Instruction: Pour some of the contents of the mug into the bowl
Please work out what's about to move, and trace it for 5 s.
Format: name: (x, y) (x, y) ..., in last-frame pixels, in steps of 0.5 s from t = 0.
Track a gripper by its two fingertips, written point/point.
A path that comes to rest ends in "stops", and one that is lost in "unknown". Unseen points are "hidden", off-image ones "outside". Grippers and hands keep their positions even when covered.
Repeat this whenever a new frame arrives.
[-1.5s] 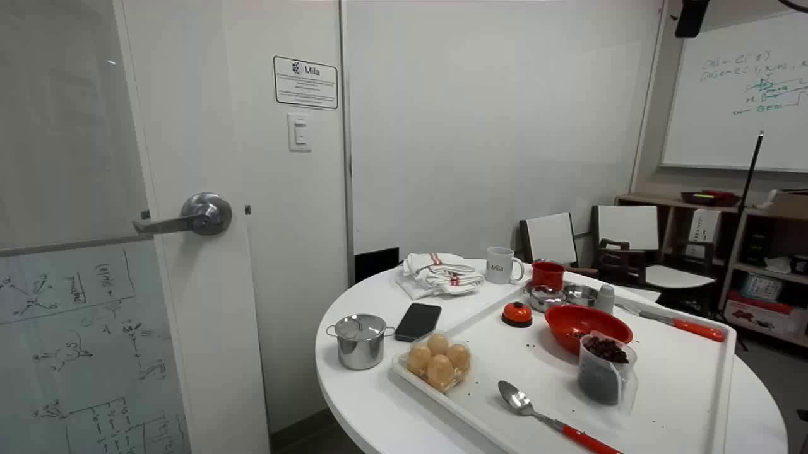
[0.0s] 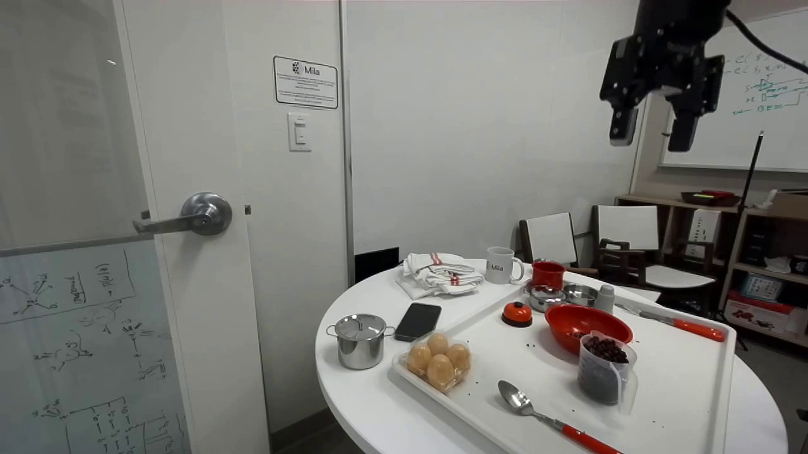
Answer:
clear plastic mug of dark beans: (607, 371) (607, 371) (607, 371) (607, 371) (607, 371) (607, 371) (607, 371) (605, 369) (601, 367) (580, 333) (570, 304)
gripper: (673, 149)/(620, 144) (684, 220)/(618, 225) (665, 275)/(602, 279) (667, 310)/(606, 315) (670, 317)/(611, 325) (663, 333)/(604, 343) (653, 353)/(594, 362) (646, 380)/(599, 386) (628, 385)/(611, 387) (607, 353)/(590, 354) (595, 304)/(579, 305)

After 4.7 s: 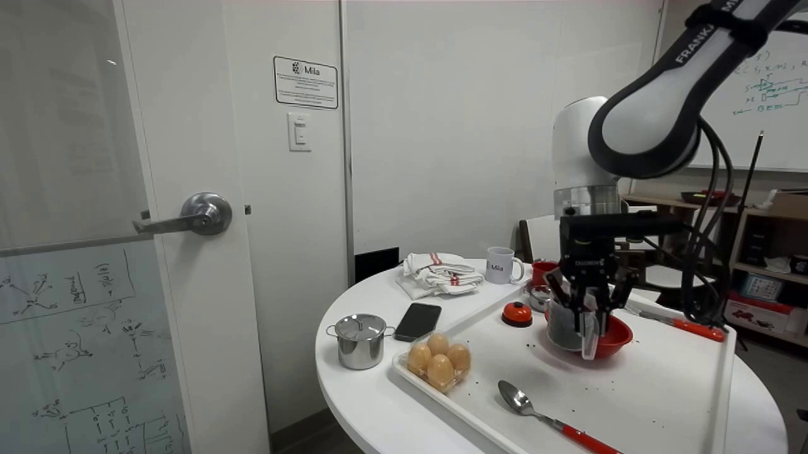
clear plastic mug of dark beans: (573, 322) (568, 296) (567, 296) (575, 295) (567, 290) (555, 279) (566, 266) (574, 264) (584, 276) (583, 291) (587, 324)
gripper: (598, 334)/(582, 335) (597, 293)/(581, 294) (597, 295)/(580, 296) (590, 290)/(573, 289) (577, 277)/(562, 273) (563, 256)/(550, 250) (587, 245)/(574, 239) (598, 238)/(585, 230) (610, 252)/(596, 245) (607, 274)/(590, 268) (594, 305)/(574, 301)

